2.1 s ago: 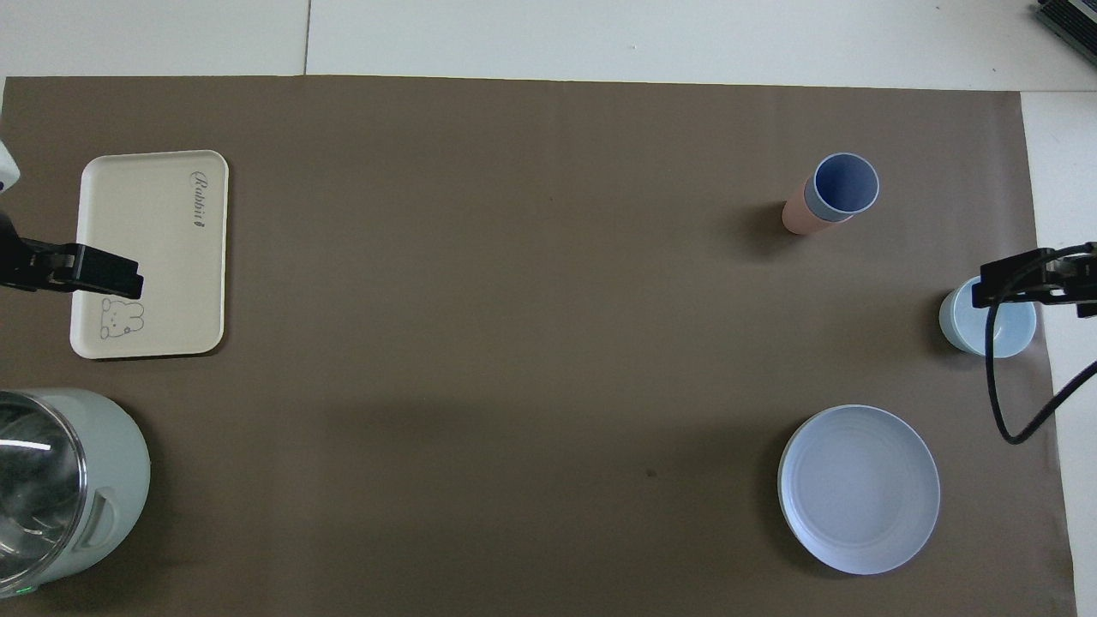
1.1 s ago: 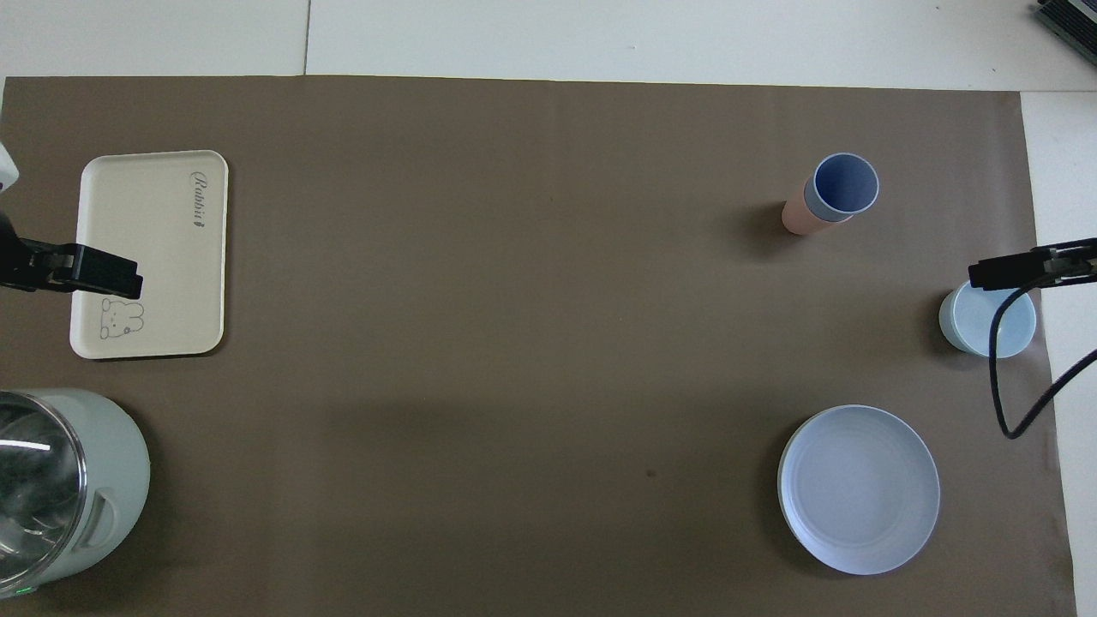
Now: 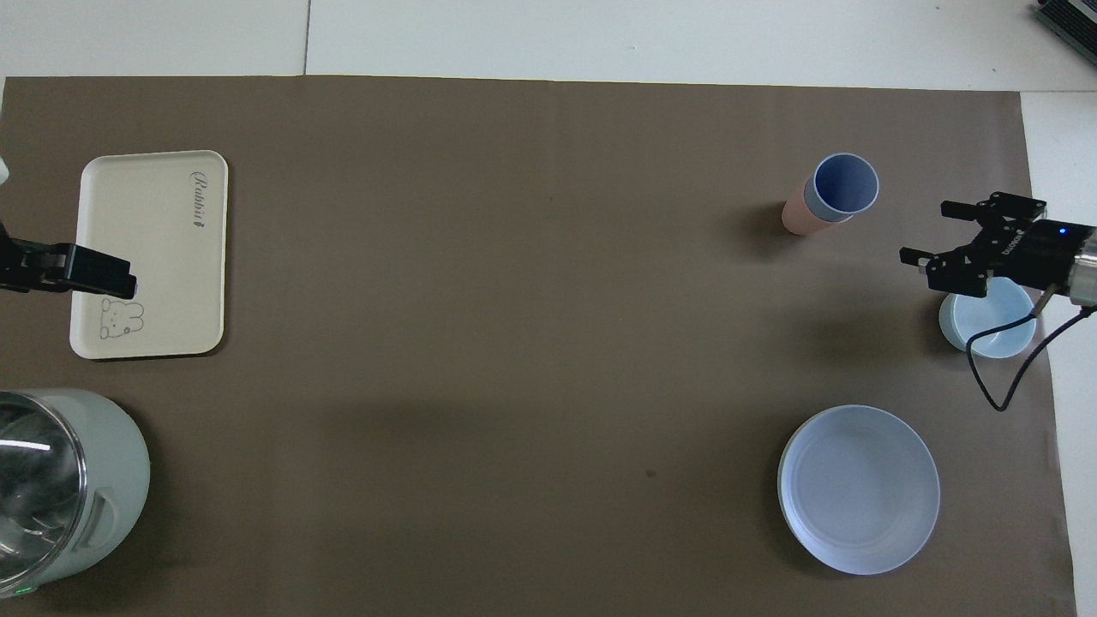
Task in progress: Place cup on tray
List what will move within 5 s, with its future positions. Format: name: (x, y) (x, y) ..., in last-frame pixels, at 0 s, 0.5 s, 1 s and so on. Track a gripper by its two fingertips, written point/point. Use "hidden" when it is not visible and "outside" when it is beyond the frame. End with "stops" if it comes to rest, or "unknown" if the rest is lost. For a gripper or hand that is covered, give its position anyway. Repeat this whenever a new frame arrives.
blue cup: (833, 192) (833, 192) (833, 192) (833, 192) (830, 192) (831, 188) (851, 170) (843, 190) (800, 223) (752, 253) (726, 274)
pink cup: (823, 201) (823, 201) (823, 201) (823, 201) (820, 201) (819, 196) (847, 183) (847, 205) (817, 239) hidden hidden
robot's left gripper: (125, 286)/(26, 281) (125, 286)/(26, 281) (125, 286)/(26, 281) (129, 287)/(31, 281) (130, 287)/(32, 281) (130, 287)/(32, 280) (153, 288)/(57, 281) (308, 267)/(229, 271) (525, 229)/(461, 251) (654, 236)/(603, 259) (676, 260)/(644, 273)
robot's right gripper: (940, 208)/(902, 251) (908, 202)/(872, 245) (876, 193)/(842, 233) (855, 185)/(821, 224) (833, 180)/(798, 218) (831, 179)/(800, 213) (856, 155)/(820, 196) (888, 174)/(848, 224) (820, 211)/(782, 267) (756, 244)/(720, 306) (752, 249)/(717, 313)

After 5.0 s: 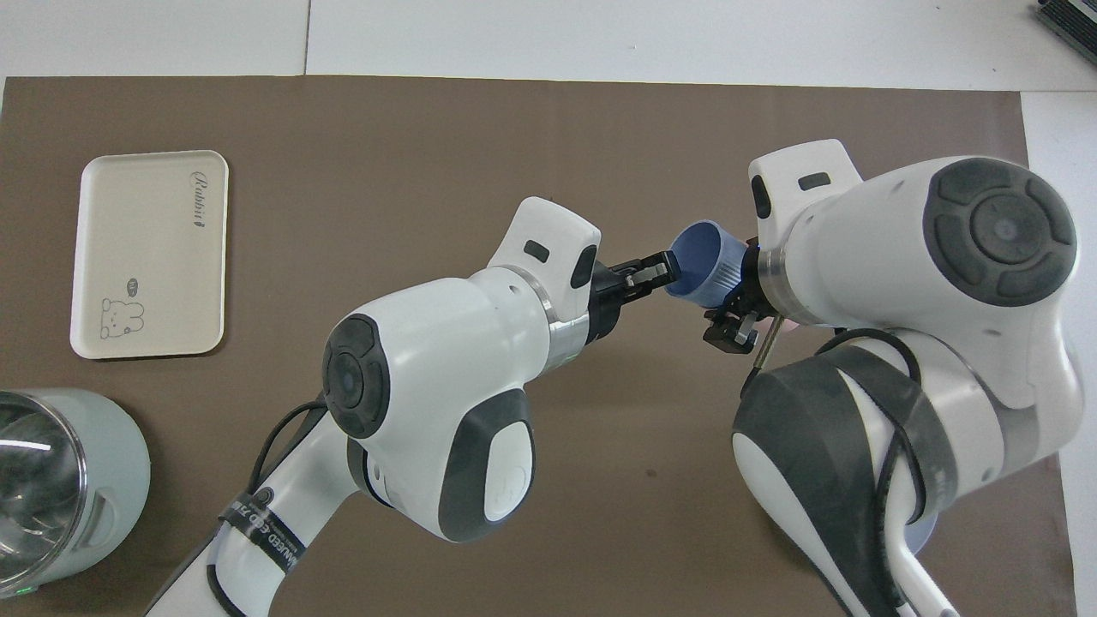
blue cup: (725, 274) (727, 276) (720, 263) (569, 176) (344, 157) (104, 180) (86, 195) (124, 194) (137, 194) stops
pink cup: hidden hidden (756, 297) (751, 290) (774, 243) (817, 172) (847, 160) (848, 182) (836, 194) stops
robot's left gripper: (677, 260)/(645, 273) (672, 269)/(667, 271) (667, 246)/(663, 248) (535, 152)/(532, 154) (289, 115)/(286, 117) (36, 157)/(33, 158) (26, 182)/(22, 183) (73, 184)/(70, 185) (87, 176)/(77, 180) (118, 162)/(74, 180) (113, 185)/(70, 194)
robot's right gripper: (752, 249)/(717, 313) (754, 253)/(719, 317) (755, 251)/(720, 314) (754, 251)/(719, 315) (790, 206)/(745, 264) (834, 145)/(789, 186) (864, 137)/(822, 169) (866, 165)/(828, 197) (854, 175)/(818, 208) (857, 171)/(816, 208) (884, 139)/(835, 183)

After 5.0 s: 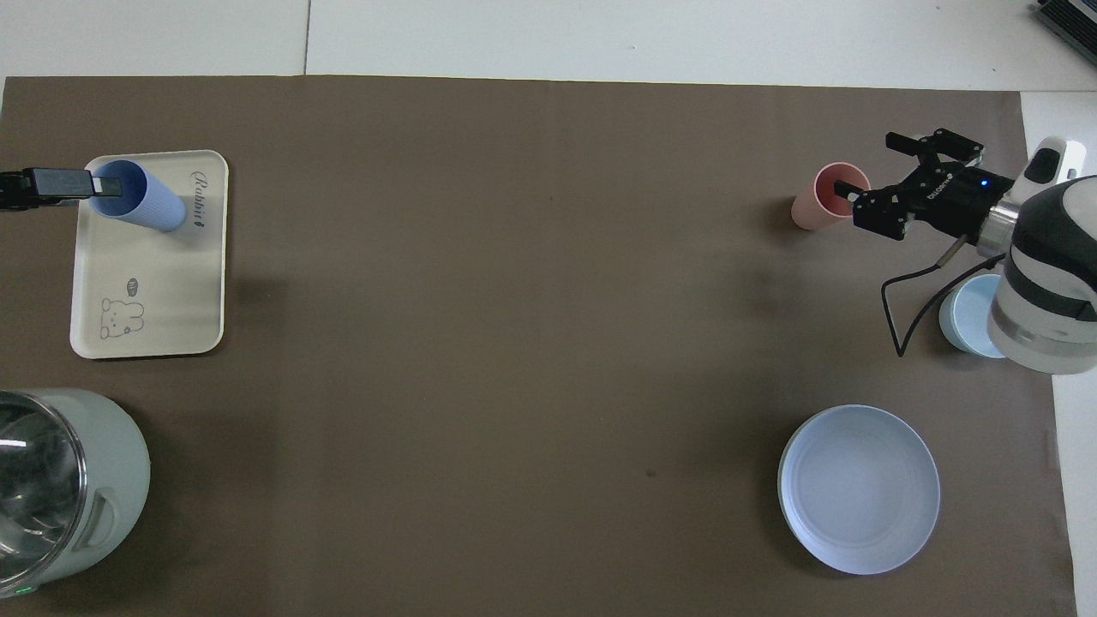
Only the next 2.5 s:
robot's left gripper: (113, 186)/(70, 195) (102, 251)/(43, 241) (124, 233)/(48, 225) (81, 221)/outside stops
robot's right gripper: (886, 139)/(837, 184) (969, 156)/(911, 211) (962, 231)/(884, 255) (1051, 283)/(954, 281) (1046, 293)/(951, 289) (1046, 292)/(951, 289)

